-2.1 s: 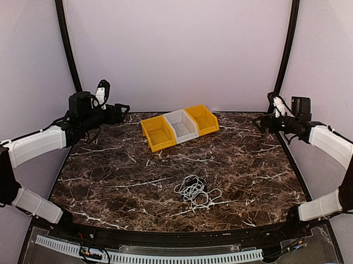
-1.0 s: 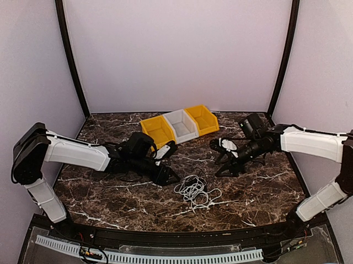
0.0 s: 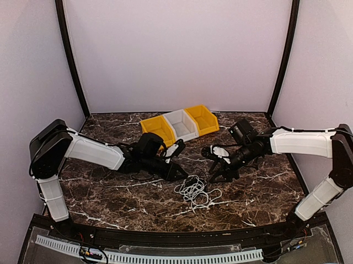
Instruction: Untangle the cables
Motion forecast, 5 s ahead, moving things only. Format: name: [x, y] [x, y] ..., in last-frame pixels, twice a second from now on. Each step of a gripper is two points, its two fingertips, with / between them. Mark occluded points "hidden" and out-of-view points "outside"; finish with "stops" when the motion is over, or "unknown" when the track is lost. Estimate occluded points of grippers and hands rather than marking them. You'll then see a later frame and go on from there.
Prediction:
short white cable: [191, 188] [191, 188] [191, 188] [191, 188] [191, 187] [191, 186] [190, 175] [187, 162] [183, 143] [161, 106] [130, 93]
long white cable: [197, 194] [197, 194] [197, 194] [197, 194] [197, 193] [197, 193] [198, 190] [196, 179] [205, 164] [223, 154] [235, 154]
medium white cable: [194, 192] [194, 192] [194, 192] [194, 192] [194, 192] [194, 191] [196, 189] [194, 183] [201, 173] [216, 163] [227, 160]
black cable bundle: [194, 181] [194, 181] [194, 181] [194, 181] [194, 181] [194, 181] [193, 185] [189, 183] [192, 176] [204, 166] [215, 160]
robot's left gripper: [185, 175]/[187, 176] [188, 175]/[189, 175] [187, 170]/[188, 171] [187, 173]/[189, 175] [189, 177]/[190, 178] [189, 176]/[189, 176] [190, 156]/[190, 156] [183, 136]/[183, 136] [177, 121]/[177, 121] [143, 66]/[144, 66] [108, 30]/[108, 30]
robot's right gripper: [210, 182]/[210, 174] [210, 182]/[210, 174] [203, 177]/[202, 169] [201, 179]/[200, 170] [201, 179]/[200, 170] [200, 180]/[200, 170] [193, 171]/[194, 161] [193, 168]/[193, 168] [216, 145]/[216, 144] [239, 144]/[239, 144] [250, 143]/[255, 140]

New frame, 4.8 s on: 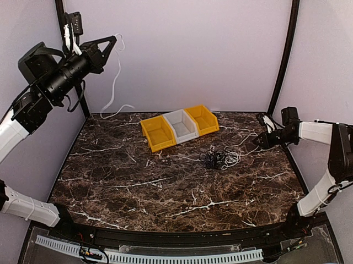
short white cable: [115, 85] [157, 107] [171, 120] [155, 107] [155, 104] [158, 112] [157, 120] [154, 122] [152, 125] [154, 143] [155, 154]
long white cable: [237, 151] [232, 158] stops
yellow bin: [158, 133] [158, 133] [158, 133] [158, 133] [157, 133] [155, 136] [156, 148] [158, 155] stops
white bin: [181, 126] [181, 126] [181, 126] [181, 126] [180, 126] [179, 129] [181, 139] [183, 145] stops
yellow bin: [202, 120] [202, 120] [202, 120] [202, 120] [201, 120] [200, 122] [204, 132] [206, 137] stops
robot's left gripper: [116, 39]/[116, 39] [145, 67]/[145, 67] [165, 81]/[165, 81] [152, 70]/[152, 70] [152, 71]/[152, 71] [153, 75]/[153, 75] [155, 84]/[155, 84] [149, 85]/[149, 85] [143, 83]/[143, 83] [151, 115]/[151, 115] [158, 139]/[159, 139]
robot's right gripper: [253, 142]/[253, 142] [248, 136]/[253, 129] [235, 144]/[239, 137] [226, 123]/[230, 119] [213, 121]/[218, 120] [212, 119]/[213, 119] [221, 133]/[221, 133] [220, 130]/[225, 128] [221, 129]/[227, 127] [222, 132]/[228, 129] [222, 134]/[227, 131]

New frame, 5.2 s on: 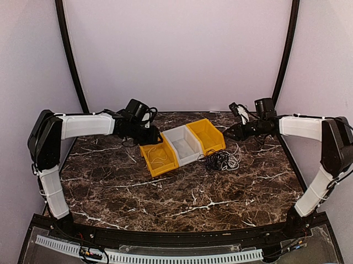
long white cable: [231, 159] [231, 159] [231, 159] [231, 158] [231, 157] [234, 150] [239, 132] [240, 121] [234, 142] [233, 159] [232, 162]
medium white cable: [226, 161] [226, 161] [226, 161] [226, 161] [228, 162] [231, 163] [234, 158] [232, 157] [221, 173] [224, 177] [224, 177]
black cable bundle: [217, 160] [217, 160] [217, 160] [217, 160] [217, 161] [218, 162] [221, 161] [218, 166] [206, 180] [210, 180] [210, 180]
robot's left gripper: [155, 142]/[162, 141] [161, 121]/[172, 120] [182, 123]/[192, 123] [199, 134]/[210, 136] [221, 145]/[231, 151] [233, 146]/[238, 150] [233, 147]/[237, 150] [228, 145]/[233, 148] [208, 156]/[217, 163] [220, 125]/[230, 134] [232, 134]/[237, 141]
robot's right gripper: [224, 134]/[228, 131] [239, 138]/[243, 137] [234, 148]/[236, 148] [235, 139]/[235, 139] [232, 141]/[232, 141] [237, 122]/[237, 122] [249, 80]/[249, 79] [257, 63]/[257, 62] [252, 108]/[252, 107] [244, 131]/[244, 131] [244, 138]/[244, 138]

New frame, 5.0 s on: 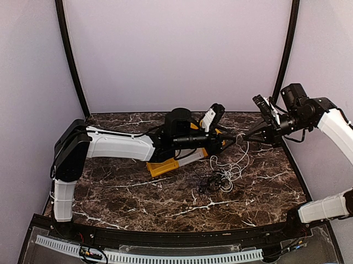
long white cable: [232, 162] [232, 162] [233, 163] [232, 161] [229, 153] [219, 139] [220, 124] [214, 111] [224, 106] [218, 95] [193, 147]
medium white cable: [224, 177] [224, 177] [224, 177] [224, 176] [223, 175] [213, 168] [213, 164] [204, 157] [220, 150] [225, 145] [184, 185]
black cable bundle: [210, 180] [210, 180] [210, 180] [210, 180] [210, 180] [204, 179] [208, 175] [200, 165] [218, 160] [228, 151] [190, 190]
robot's left gripper: [231, 133]/[236, 141] [234, 133]/[237, 137] [227, 136]/[232, 151] [241, 138]/[241, 138] [234, 138]/[234, 138] [225, 99]/[225, 99] [226, 71]/[226, 71] [224, 55]/[224, 55] [222, 53]/[222, 53] [202, 32]/[202, 32] [211, 98]/[211, 98]
robot's right gripper: [244, 138]/[244, 138] [244, 138]/[244, 137] [246, 141]/[246, 140] [248, 144]/[244, 134] [246, 135]/[246, 134] [248, 149]/[243, 136] [234, 157]/[233, 145] [216, 165]/[214, 161] [232, 156]/[232, 156] [255, 162]/[255, 162] [244, 163]/[246, 150]

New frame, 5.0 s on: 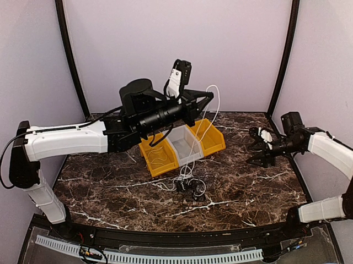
long white cable: [195, 146] [179, 156] [167, 154] [155, 125] [143, 96] [147, 94] [163, 118] [167, 142] [162, 146] [154, 141] [109, 84]
medium white cable: [184, 184] [179, 188] [177, 188] [192, 174] [208, 161] [214, 164] [215, 173] [218, 173] [219, 173] [220, 173] [225, 169]
black cable bundle: [191, 189] [186, 193] [186, 192] [206, 185] [227, 179] [237, 177] stops
robot's left gripper: [212, 94]/[212, 94] [184, 108]/[185, 108] [161, 106]/[161, 106] [143, 76]/[144, 76] [102, 29]/[103, 29] [102, 16]/[102, 16] [145, 49]/[145, 49] [156, 92]/[156, 92] [143, 93]/[143, 93] [129, 85]/[129, 85] [89, 35]/[89, 35]
robot's right gripper: [247, 162]/[249, 149] [209, 186]/[206, 171] [180, 191]/[178, 179] [210, 172]/[210, 172] [239, 167]/[239, 167] [243, 168]/[243, 167] [239, 164]/[240, 152] [207, 177]/[205, 165] [179, 185]/[177, 173] [183, 179]/[183, 179] [223, 168]/[223, 168]

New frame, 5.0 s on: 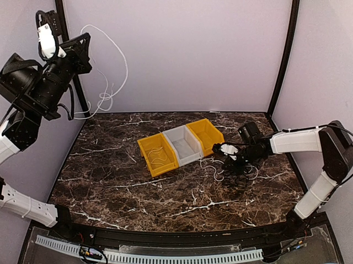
long white cable: [106, 81] [139, 107] [154, 110] [153, 121] [158, 130] [155, 141] [159, 147] [158, 153] stops
robot's left gripper: [89, 35]/[89, 35] [120, 34]/[120, 34] [138, 56]/[138, 56] [148, 71]/[148, 71] [149, 80]/[150, 80] [141, 101]/[141, 101] [155, 123]/[155, 123] [154, 135]/[154, 135] [158, 145]/[158, 145] [156, 146]/[164, 147] [149, 121]/[163, 121]
robot's right gripper: [223, 168]/[223, 168] [226, 168]/[228, 160] [230, 168]/[233, 156] [230, 168]/[234, 156] [230, 168]/[234, 157] [230, 170]/[234, 158] [230, 171]/[234, 160] [229, 173]/[234, 162] [229, 174]/[233, 164] [230, 174]/[234, 163] [227, 156]/[231, 148]

